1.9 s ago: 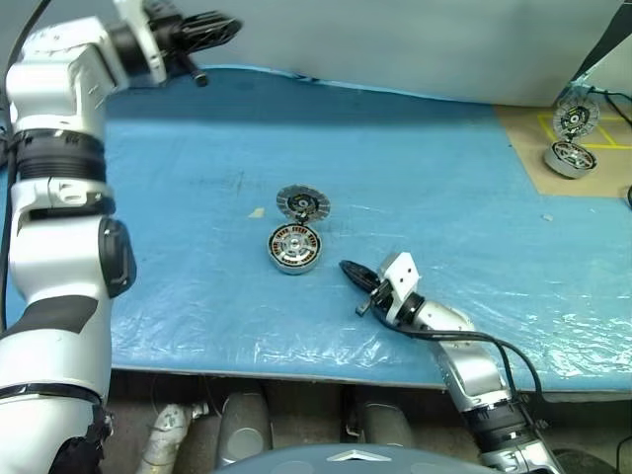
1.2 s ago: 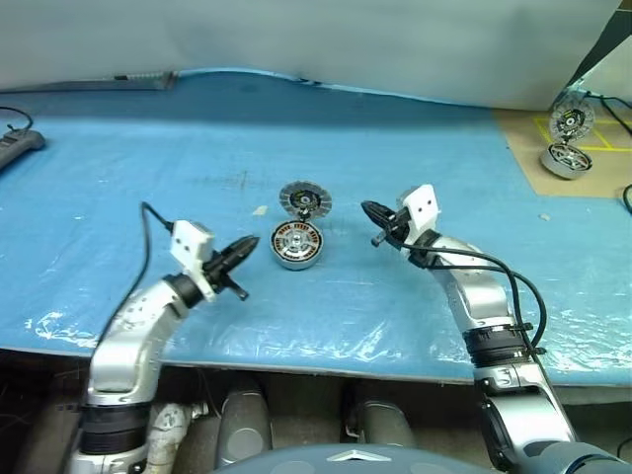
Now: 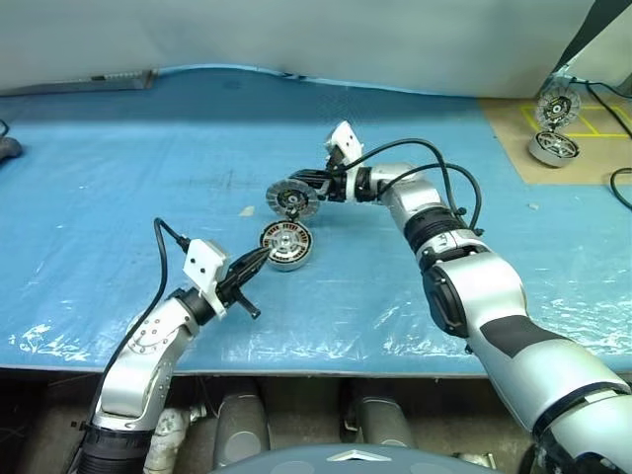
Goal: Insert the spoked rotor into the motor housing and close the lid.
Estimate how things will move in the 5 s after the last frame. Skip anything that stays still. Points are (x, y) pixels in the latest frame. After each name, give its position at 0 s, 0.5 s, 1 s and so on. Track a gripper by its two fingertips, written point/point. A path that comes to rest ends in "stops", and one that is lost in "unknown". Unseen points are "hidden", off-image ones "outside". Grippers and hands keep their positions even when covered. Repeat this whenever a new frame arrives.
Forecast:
round metal motor lid: (292, 199) (284, 233) (283, 240) stops
left gripper: (270, 246)/(271, 249) (262, 244)/(263, 247) (252, 241)/(254, 244) (257, 243)/(259, 246) (256, 239)/(258, 242) (256, 246)/(258, 249) (266, 248)/(268, 251) (266, 245)/(268, 248) (253, 265)/(255, 268) (250, 268)/(252, 271) (247, 263)/(249, 266)
right gripper: (288, 179)/(289, 175) (275, 217)/(276, 214) (271, 223)/(273, 220) (266, 233)/(268, 230) (267, 233)/(269, 230) (269, 232)/(271, 229) (272, 232)/(274, 229) (274, 233)/(275, 230) (278, 226)/(280, 222) (275, 240)/(289, 222) (270, 249)/(293, 219)

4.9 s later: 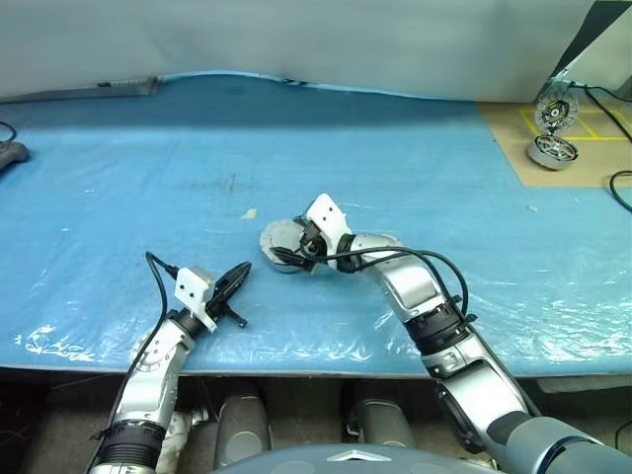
round metal motor housing: (286, 247) (284, 248) (284, 249) (286, 251) (287, 255) (285, 255) (284, 256) (286, 257) stops
left gripper: (250, 262)/(252, 265) (234, 269)/(236, 272) (236, 263)/(238, 265) (237, 246)/(240, 248) (243, 214)/(246, 217) (244, 231)/(244, 234) (266, 240)/(266, 243) stops
right gripper: (271, 249)/(293, 219) (269, 252)/(291, 220) (269, 250)/(287, 223) (272, 253)/(289, 226) (273, 258)/(289, 230) (271, 258)/(287, 231) (269, 258)/(285, 232) (265, 264)/(287, 230) (317, 246)/(346, 237) (301, 247)/(309, 261) (304, 248)/(309, 264)

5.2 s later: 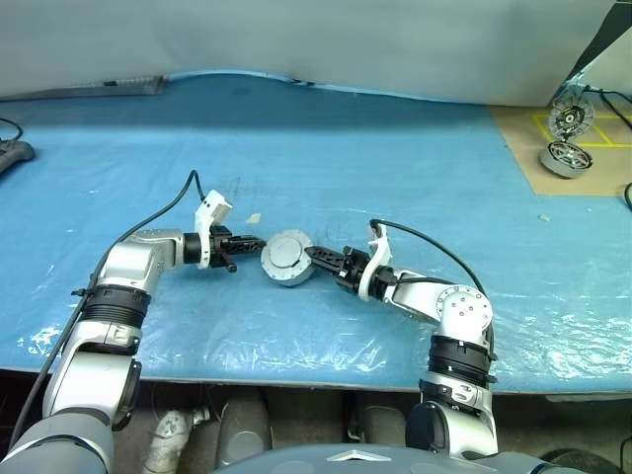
round metal motor housing: (288, 260) (301, 236) (301, 202) (279, 194) (272, 198) (277, 203) (286, 199) (282, 195) (270, 197) (268, 206) (252, 197)
round metal motor lid: (287, 254) (300, 229) (300, 195) (278, 187) (271, 190) (276, 196) (285, 192) (282, 188) (270, 189) (268, 202) (252, 192)
left gripper: (266, 242)/(266, 245) (263, 217)/(263, 230) (258, 206)/(264, 232) (246, 201)/(259, 228) (245, 198)/(260, 225) (252, 193)/(265, 226) (264, 186)/(273, 219) (269, 183)/(278, 216) (272, 176)/(277, 209) (272, 192)/(271, 214) (253, 180)/(260, 202)
right gripper: (305, 249)/(309, 265) (318, 227)/(321, 244) (319, 194)/(320, 213) (299, 185)/(300, 204) (291, 190)/(293, 209) (293, 196)/(295, 215) (301, 195)/(303, 212) (299, 190)/(300, 208) (293, 195)/(295, 211) (309, 224)/(312, 233) (330, 241)/(344, 246)

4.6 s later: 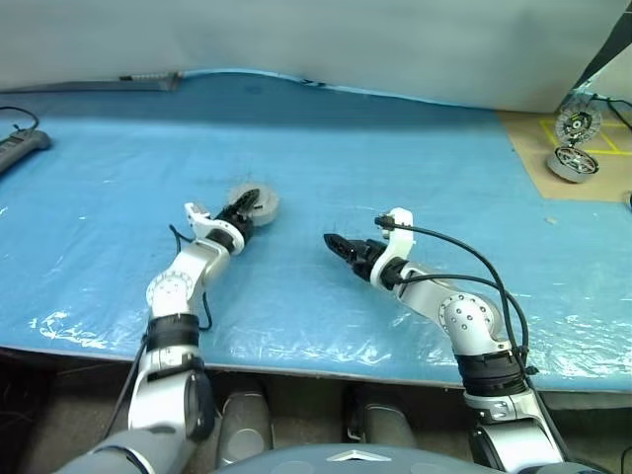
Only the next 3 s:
round metal motor housing: (254, 205) (251, 194) (249, 184) (244, 176) (232, 184) (226, 185) (223, 186)
round metal motor lid: (254, 200) (251, 190) (248, 179) (243, 171) (231, 180) (225, 180) (222, 180)
left gripper: (259, 189)/(258, 212) (252, 178)/(261, 199) (245, 167)/(263, 186) (237, 160)/(263, 177) (222, 167)/(253, 181) (231, 191)/(265, 209) (251, 219)/(287, 238)
right gripper: (324, 235)/(328, 246) (332, 242)/(348, 246) (339, 250)/(367, 247) (345, 256)/(383, 247) (343, 258)/(380, 249) (350, 257)/(388, 248) (360, 256)/(400, 248)

